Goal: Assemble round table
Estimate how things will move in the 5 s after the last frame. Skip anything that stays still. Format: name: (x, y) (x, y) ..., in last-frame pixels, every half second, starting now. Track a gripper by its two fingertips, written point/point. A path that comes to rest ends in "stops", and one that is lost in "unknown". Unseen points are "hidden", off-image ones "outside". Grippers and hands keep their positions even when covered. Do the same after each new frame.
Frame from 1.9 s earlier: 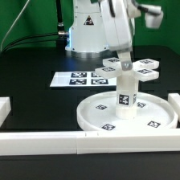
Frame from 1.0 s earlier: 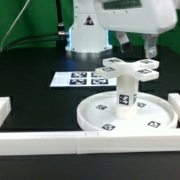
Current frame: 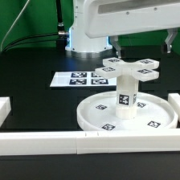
gripper: (126, 57)/(162, 53) (129, 59)/(160, 52) (129, 62)/(147, 51) (130, 65)/(140, 53) (126, 72)/(136, 59) (122, 73)/(133, 60) (122, 74)/(133, 61) (120, 77)/(132, 64) (122, 75)/(130, 66) (118, 74)/(134, 66) (118, 73)/(140, 68)

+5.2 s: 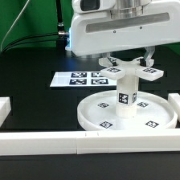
gripper: (117, 72)/(141, 69) (118, 71)/(142, 70) (121, 70)/(138, 72) (123, 69)/(138, 74) (123, 56)/(143, 59) (121, 61)/(149, 62) (118, 65)/(154, 61) (120, 63)/(154, 57) (122, 64)/(149, 57) (129, 64)/(141, 57) (136, 65)/(132, 57)

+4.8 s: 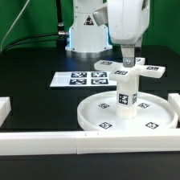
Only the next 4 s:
gripper: (130, 65)/(135, 57) (140, 64)/(128, 57) (139, 66)/(123, 59) (137, 71)/(122, 63) (136, 73)/(122, 65) (132, 72)/(124, 66) (124, 71)/(129, 66) (120, 69)/(137, 66) (117, 61)/(142, 56)

